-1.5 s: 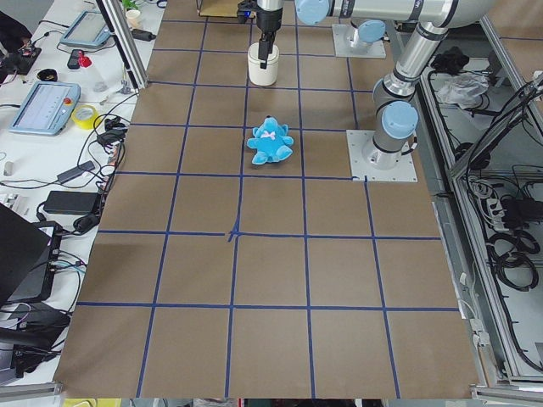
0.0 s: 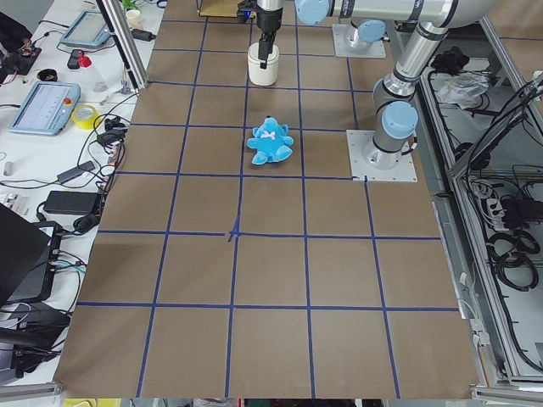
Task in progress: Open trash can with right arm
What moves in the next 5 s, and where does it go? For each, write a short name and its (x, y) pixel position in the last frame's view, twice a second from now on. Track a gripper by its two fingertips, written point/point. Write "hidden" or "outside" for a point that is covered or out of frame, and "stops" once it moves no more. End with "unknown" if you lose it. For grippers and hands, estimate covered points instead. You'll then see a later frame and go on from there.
robot's right gripper: outside outside outside outside outside outside (260, 15)/(260, 15) (260, 33)/(260, 33) (261, 39)/(261, 39) stops

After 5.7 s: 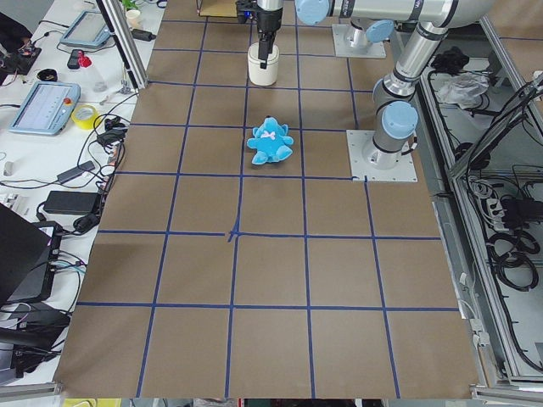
robot's right gripper: (263, 44)/(263, 44) (263, 45)/(263, 45) (262, 43)/(262, 43) (257, 33)/(257, 32) (253, 22)/(255, 12) (259, 7)/outside outside outside stops

